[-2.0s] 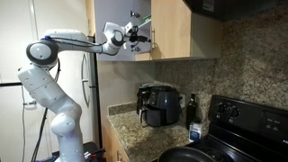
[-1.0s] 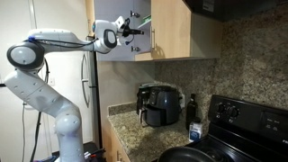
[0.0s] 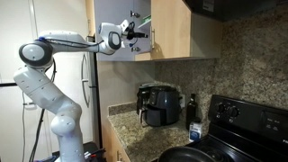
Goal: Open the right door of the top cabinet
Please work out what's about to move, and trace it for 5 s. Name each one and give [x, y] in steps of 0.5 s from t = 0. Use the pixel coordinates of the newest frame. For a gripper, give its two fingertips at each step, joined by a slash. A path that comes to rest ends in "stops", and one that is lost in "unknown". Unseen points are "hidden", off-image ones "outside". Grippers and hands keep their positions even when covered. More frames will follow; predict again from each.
gripper: [147, 36]/[141, 37] [153, 40]/[148, 41] [155, 40]/[151, 41] [154, 40]/[151, 41] [150, 32]/[148, 34] [144, 29]/[141, 33] [136, 35]/[131, 37] [134, 40]/[129, 42] [141, 41]/[139, 42] [140, 36]/[139, 38] [144, 31]/[145, 35]

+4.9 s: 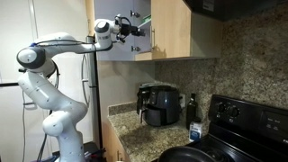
light wooden cabinet door with metal bar handle: [171, 29] [171, 29] [171, 29] [171, 29] [171, 29] [171, 29] [169, 29] [165, 29] [159, 29] [153, 28] [153, 28]
gripper: [144, 31]/[145, 35] [149, 35]/[148, 37] [152, 36]/[151, 39] [153, 38]/[152, 41] [154, 38]/[153, 39] [154, 39]/[154, 39] [152, 38]/[152, 38] [144, 36]/[144, 37] [132, 32]/[133, 33] [109, 23]/[111, 24] [74, 28]/[76, 29]

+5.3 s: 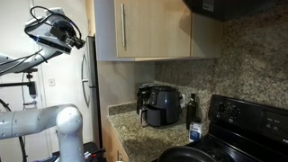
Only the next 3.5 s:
gripper: [74, 43]/[79, 45] [80, 49]/[91, 56] [97, 47]/[103, 51] [103, 41]/[110, 45] [122, 40]/[128, 43] [132, 39]/[139, 43] [124, 40]/[138, 43] [119, 53]/[134, 56]

